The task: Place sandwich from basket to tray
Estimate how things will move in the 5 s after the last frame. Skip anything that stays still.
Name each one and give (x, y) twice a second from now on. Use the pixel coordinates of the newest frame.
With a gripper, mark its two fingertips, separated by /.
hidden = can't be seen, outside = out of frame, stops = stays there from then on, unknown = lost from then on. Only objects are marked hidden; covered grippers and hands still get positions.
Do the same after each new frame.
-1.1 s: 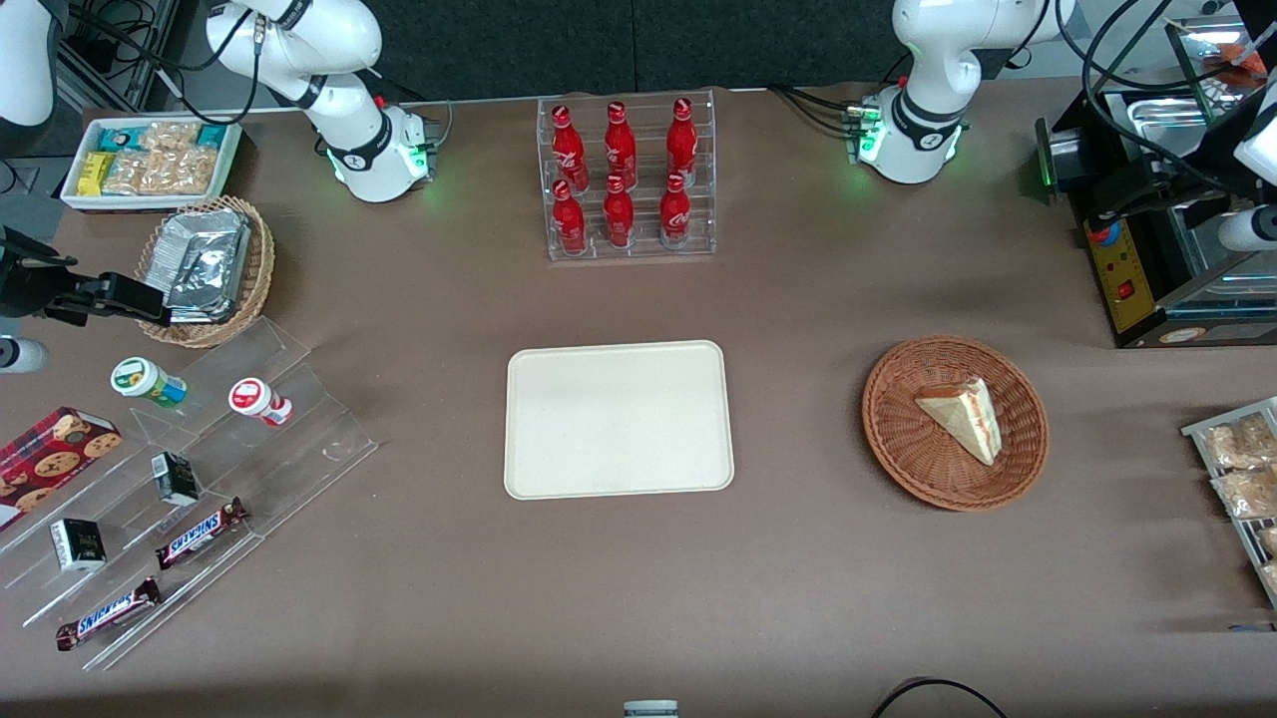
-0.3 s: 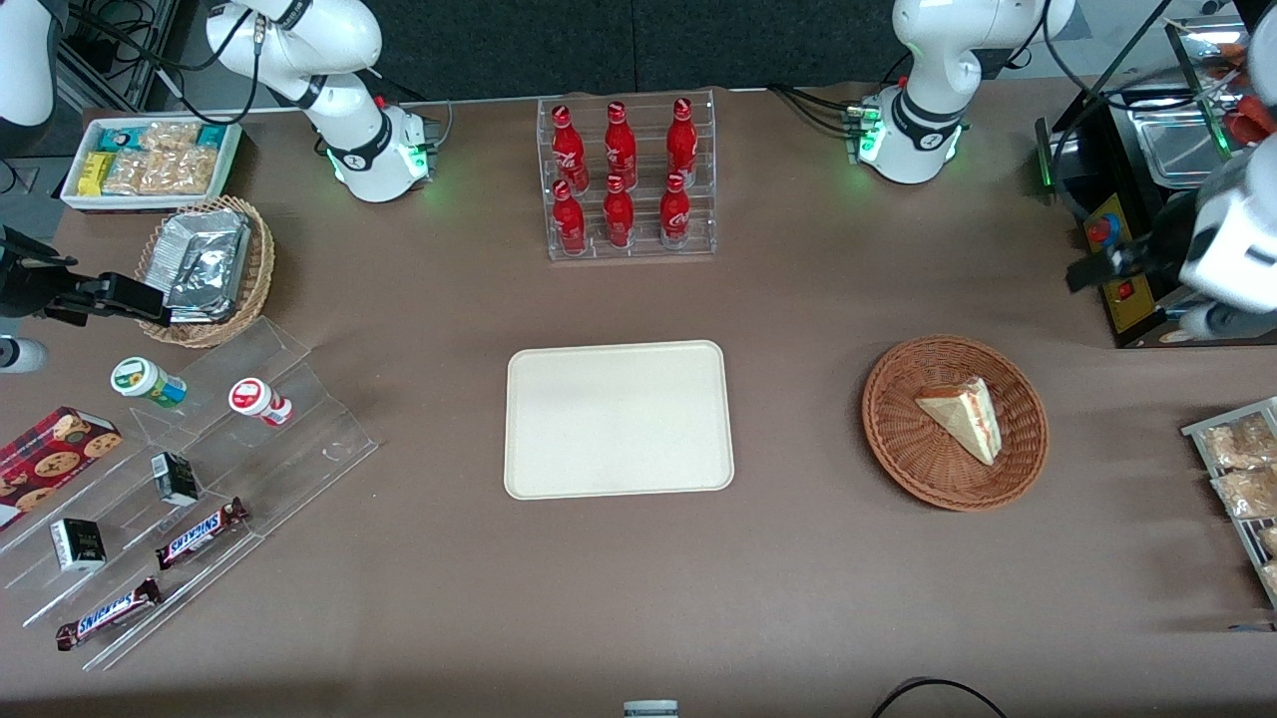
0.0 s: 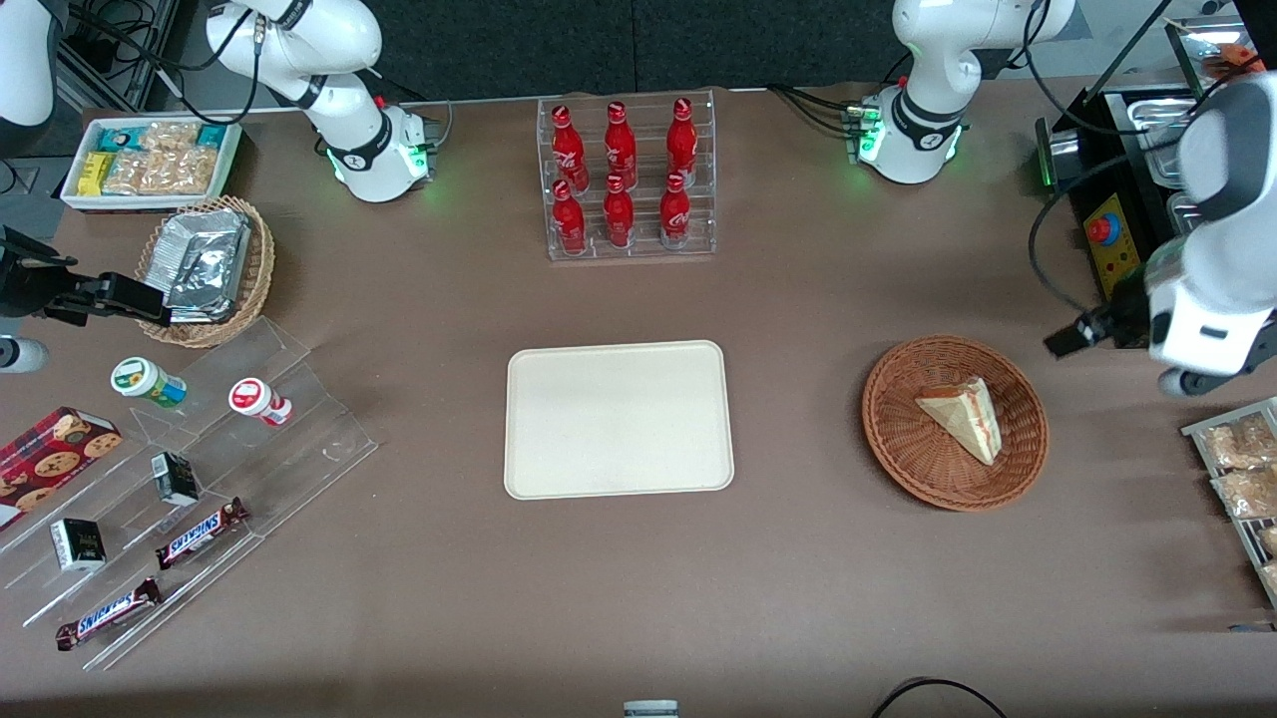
triangular sandwich: (964, 417) (964, 417) (964, 417) (964, 417) (964, 418) (966, 421) (958, 413) (871, 400) (743, 404) (683, 402) (650, 402)
gripper: (1052, 344)/(1111, 310) (1011, 402)/(1046, 358) (982, 416)/(1010, 374) (961, 415)/(990, 375) (950, 417)/(978, 379) (954, 408)/(965, 393) (950, 397)/(961, 385) (863, 371)/(878, 361) (722, 375)/(738, 368) (658, 370)/(674, 366) (644, 376)/(659, 373)

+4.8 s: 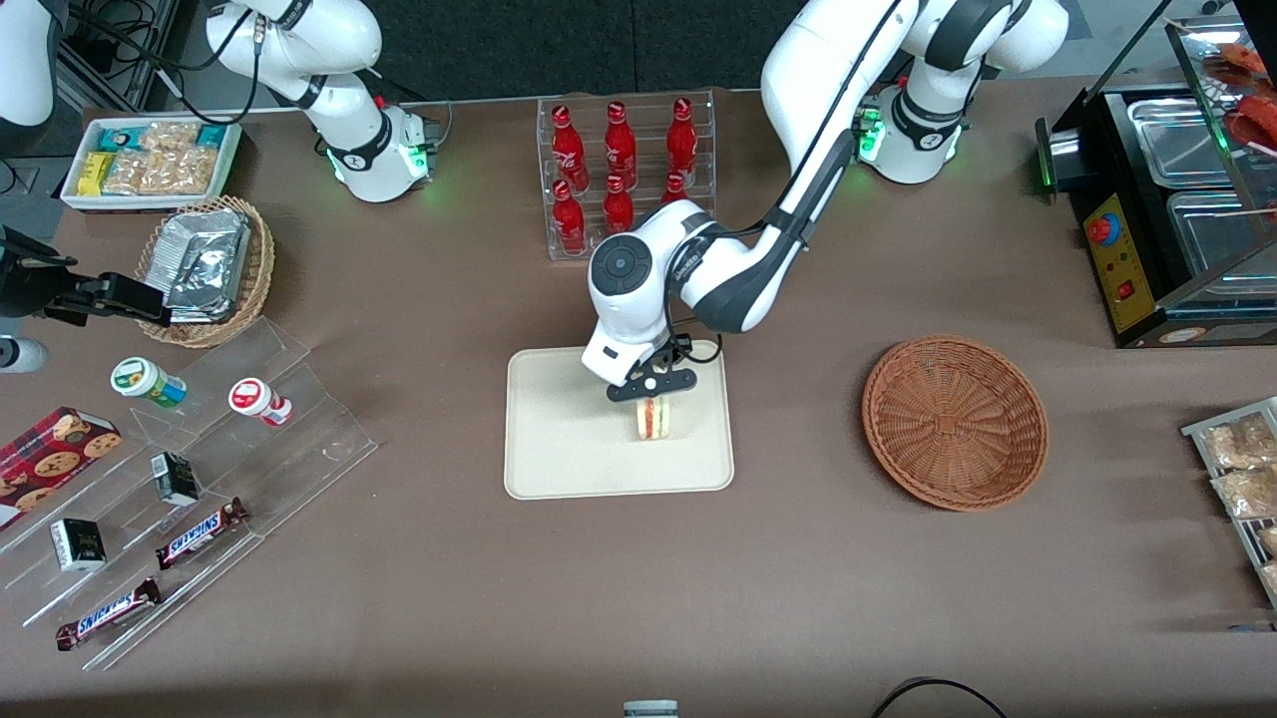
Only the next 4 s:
gripper: (646, 374)/(662, 371) (643, 382)/(657, 379) (634, 387)/(659, 382) (647, 390)/(705, 373) (764, 376)/(827, 343) (929, 312)/(1005, 280) (1097, 227)/(1181, 204) (1139, 173)/(1222, 165) (1096, 174)/(1182, 172)

